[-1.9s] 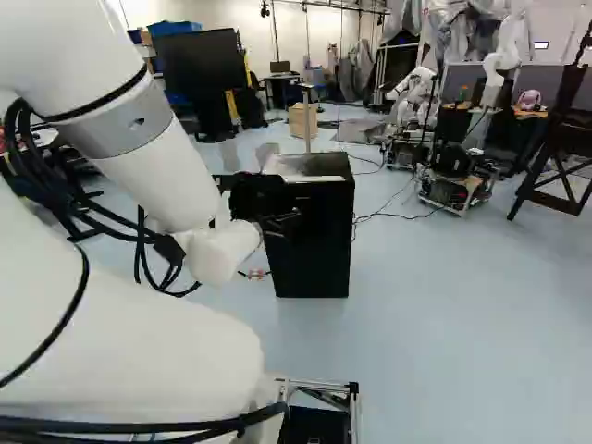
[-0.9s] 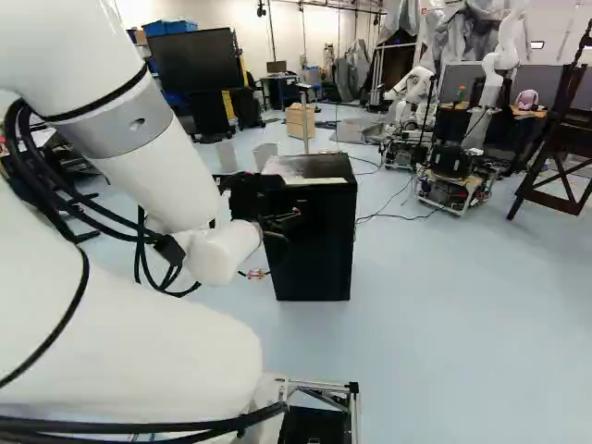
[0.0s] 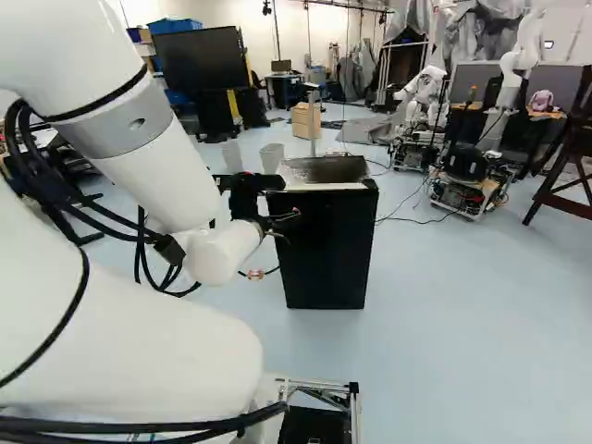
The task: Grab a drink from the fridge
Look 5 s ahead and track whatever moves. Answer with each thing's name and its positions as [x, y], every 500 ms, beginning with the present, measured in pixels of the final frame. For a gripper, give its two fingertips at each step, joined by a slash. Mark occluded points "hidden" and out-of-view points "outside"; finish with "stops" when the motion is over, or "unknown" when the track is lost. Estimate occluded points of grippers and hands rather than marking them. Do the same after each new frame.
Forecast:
black mini fridge door: [324, 248] [335, 251] [343, 254] [349, 255] [353, 255] stops
black gripper with orange fingertips: [297, 209]/[256, 197] [297, 209]/[256, 197] [297, 209]/[256, 197] [297, 209]/[256, 197] [297, 209]/[256, 197] [298, 209]/[256, 197] [297, 208]/[256, 195] [299, 209]/[259, 197] [303, 210]/[265, 198] [305, 211]/[270, 198] [305, 215]/[274, 201]

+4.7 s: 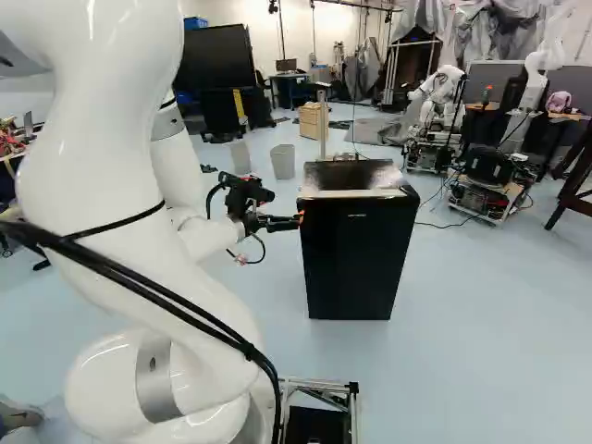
black gripper with orange fingertips: [304, 212]/[271, 198] [305, 217]/[276, 203] [306, 222]/[282, 206] [308, 223]/[285, 207] [310, 223]/[287, 206] [313, 223]/[291, 205] [315, 221]/[294, 203] [317, 220]/[296, 201] [318, 220]/[300, 200] stops

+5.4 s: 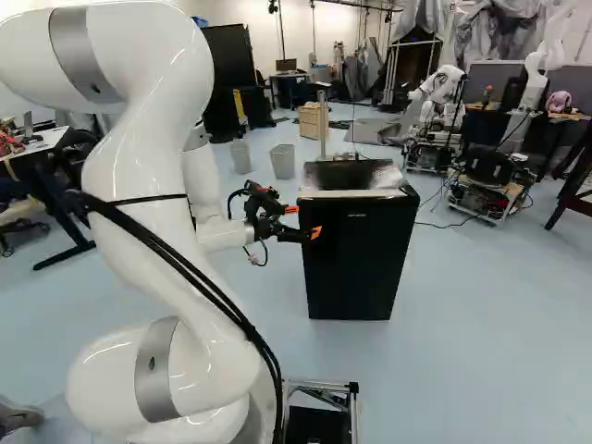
black gripper with orange fingertips: [322, 227]/[301, 208] [320, 228]/[299, 210] [313, 227]/[291, 209] [308, 225]/[284, 209] [307, 223]/[283, 206] [305, 220]/[282, 203] [306, 219]/[284, 203] [309, 218]/[288, 202] [312, 219]/[291, 202] [315, 219]/[295, 201] [318, 220]/[299, 201]

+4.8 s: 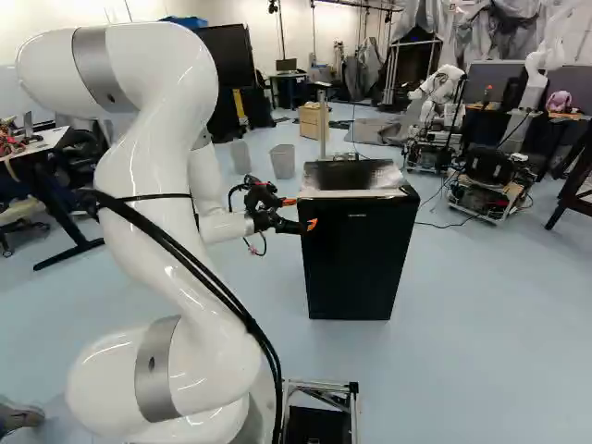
black mini fridge door: [355, 255] [356, 256] [356, 259] [357, 265] [358, 271] [359, 273] [360, 274] [363, 278] [369, 284] [376, 289] [384, 295]
black gripper with orange fingertips: [317, 219]/[298, 201] [320, 221]/[301, 201] [324, 223]/[304, 203] [327, 228]/[306, 209] [331, 235]/[309, 215] [335, 242]/[312, 221] [342, 250]/[317, 228] [352, 261]/[326, 235] [368, 274]/[343, 243] [385, 289]/[362, 251] [406, 307]/[387, 261]

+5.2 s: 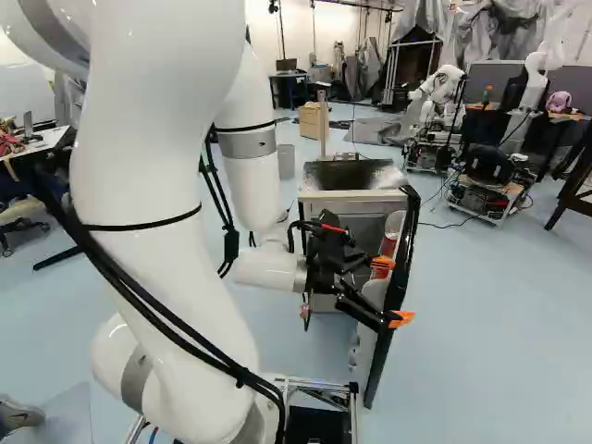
black mini fridge door: [388, 298] [404, 303] [422, 306] [434, 306] stops
black gripper with orange fingertips: [415, 314]/[398, 265] [439, 327]/[425, 273] [465, 335]/[454, 277] [488, 339]/[481, 281] [488, 342]/[475, 282] [472, 323]/[446, 269] [444, 302]/[409, 257] [408, 282]/[368, 248] [384, 262]/[338, 236] [360, 243]/[310, 225] [339, 230]/[288, 218]

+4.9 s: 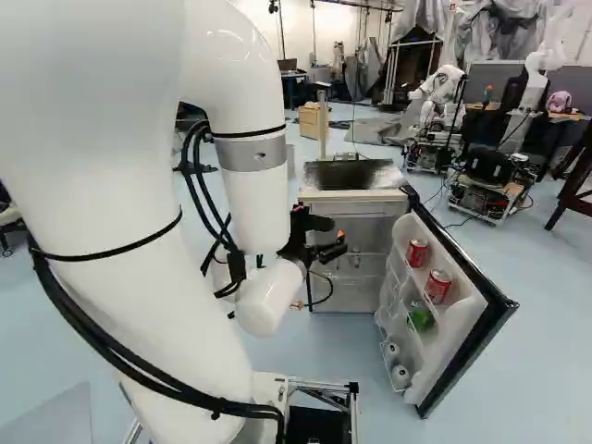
black gripper with orange fingertips: [341, 231]/[290, 218] [331, 225]/[280, 216] [341, 227]/[290, 216] [352, 228]/[301, 216] [369, 237]/[326, 222] [384, 246]/[349, 228] [389, 257]/[360, 234] [393, 265]/[369, 238] [398, 267]/[375, 239] [405, 266]/[382, 237] [412, 265]/[389, 236]

